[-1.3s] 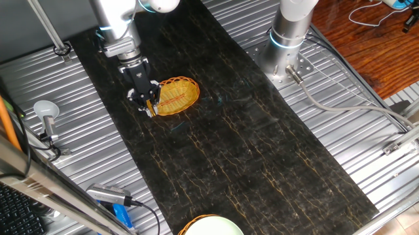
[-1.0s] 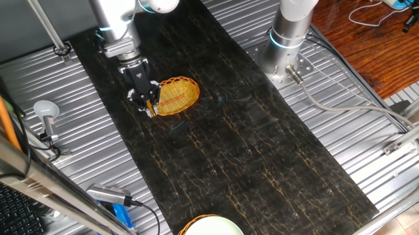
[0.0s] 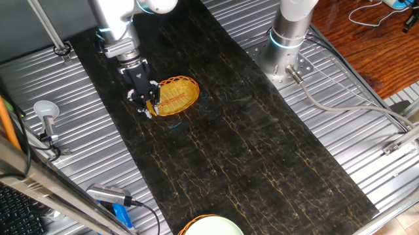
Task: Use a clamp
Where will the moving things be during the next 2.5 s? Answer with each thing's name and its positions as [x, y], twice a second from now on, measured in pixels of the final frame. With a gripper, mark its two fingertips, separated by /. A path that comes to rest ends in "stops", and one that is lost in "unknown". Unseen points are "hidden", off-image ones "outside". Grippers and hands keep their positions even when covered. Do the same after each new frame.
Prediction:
gripper: [156, 117]/[153, 118] [159, 114]/[149, 120] [159, 113]/[149, 118] [161, 114]/[150, 118] [164, 130]/[160, 130] [168, 136]/[168, 136]

